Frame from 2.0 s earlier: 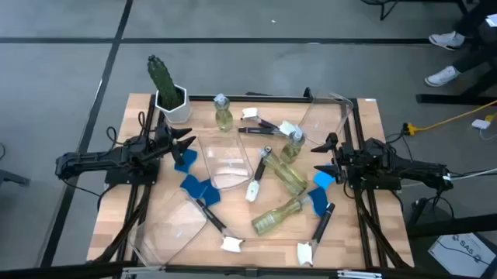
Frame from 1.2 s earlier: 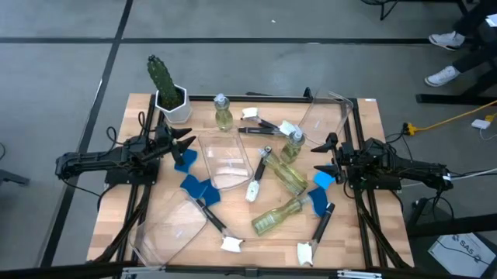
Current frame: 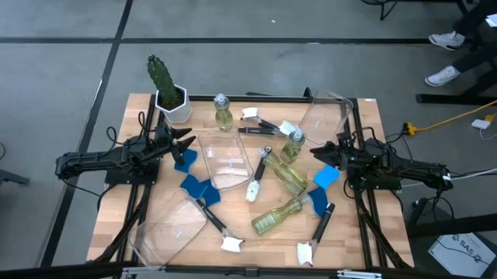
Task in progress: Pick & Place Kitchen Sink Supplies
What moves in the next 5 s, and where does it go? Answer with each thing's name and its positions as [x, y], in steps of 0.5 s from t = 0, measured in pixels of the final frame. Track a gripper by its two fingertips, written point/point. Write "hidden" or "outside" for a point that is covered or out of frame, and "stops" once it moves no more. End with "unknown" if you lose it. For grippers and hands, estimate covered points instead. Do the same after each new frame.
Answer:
yellow soap bottle: [292, 146] [292, 146] [292, 146] [292, 147] [292, 148] [292, 149] [293, 144] [303, 114] [325, 103] stops
robot's right gripper: [313, 156]/[310, 152] [314, 153]/[310, 148] [307, 145]/[310, 130] [292, 137]/[297, 124] [286, 137]/[292, 126] [289, 130]/[291, 128] [290, 122]/[291, 120] [307, 85]/[310, 83] [326, 73]/[329, 71] [332, 75]/[335, 74] [327, 76]/[330, 75]

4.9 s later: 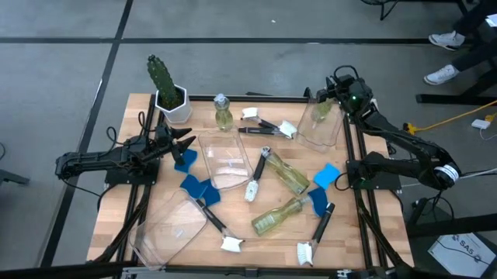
robot's right gripper: [327, 76]/[330, 75] [324, 74]/[333, 72] [319, 77]/[332, 71] [320, 77]/[336, 70] [315, 67]/[332, 56] [291, 85]/[304, 67] [256, 125]/[264, 104] [234, 138]/[243, 119] [219, 110]/[231, 95] [220, 108]/[231, 95] [219, 103]/[230, 90]

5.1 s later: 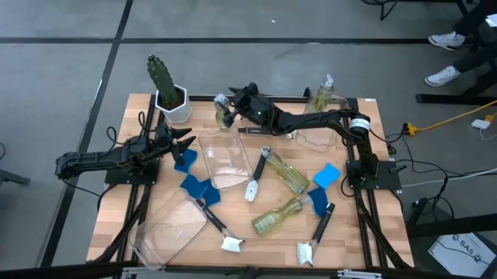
yellow soap bottle: [224, 114] [224, 114] [224, 113] [226, 112] [226, 102] [231, 89] [244, 93] [255, 82] [273, 77] [294, 82] [311, 95]
robot's right gripper: [218, 100]/[229, 87] [208, 100]/[219, 87] [212, 96]/[216, 91] [212, 95]/[215, 91] [216, 80]/[219, 76] [224, 68]/[228, 63] [236, 72]/[239, 67] [247, 61]/[251, 55] [265, 53]/[269, 48] [290, 58]/[294, 53] [311, 70]/[315, 65]

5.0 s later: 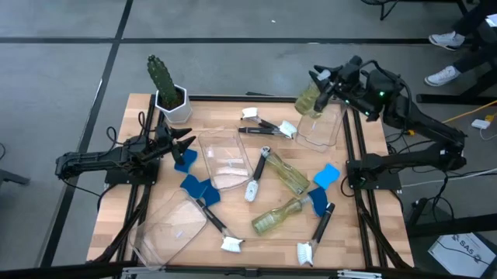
yellow soap bottle: [311, 95] [326, 108] [326, 110] [326, 112] [325, 115] [321, 115] stops
robot's right gripper: [311, 70]/[315, 65] [327, 80]/[333, 77] [333, 86]/[338, 85] [337, 87]/[342, 86] [334, 89]/[341, 88] [330, 90]/[339, 88] [327, 88]/[344, 85] [326, 86]/[343, 81] [320, 84]/[337, 76] [306, 92]/[319, 77] [271, 120]/[280, 102]

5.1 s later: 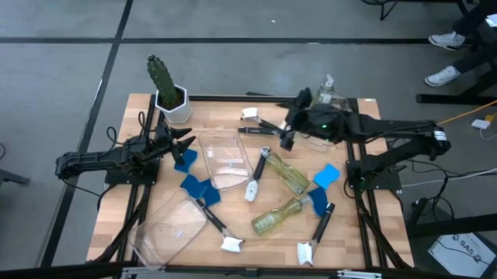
robot's right gripper: [268, 124]/[276, 105] [257, 140]/[262, 122] [255, 142]/[261, 126] [255, 142]/[261, 125] [256, 142]/[261, 125] [255, 142]/[261, 125] [255, 143]/[261, 126] [259, 147]/[264, 131] [264, 153]/[269, 137] [262, 160]/[268, 146] [263, 159]/[268, 148]

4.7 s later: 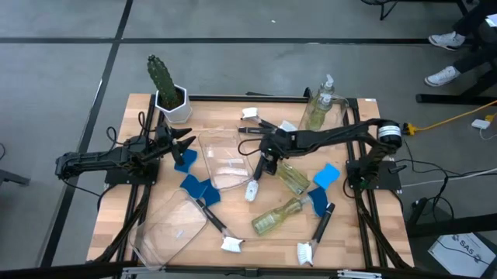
yellow soap bottle: [288, 172] [295, 161] [296, 157] stops
robot's right gripper: [263, 161]/[269, 147] [264, 156]/[267, 148] [264, 149]/[264, 148] [260, 143]/[260, 143] [259, 141]/[261, 136] [265, 148]/[268, 136] [266, 148]/[268, 136] [267, 148]/[269, 136] [271, 154]/[273, 143] [270, 155]/[272, 144] [270, 153]/[271, 148]

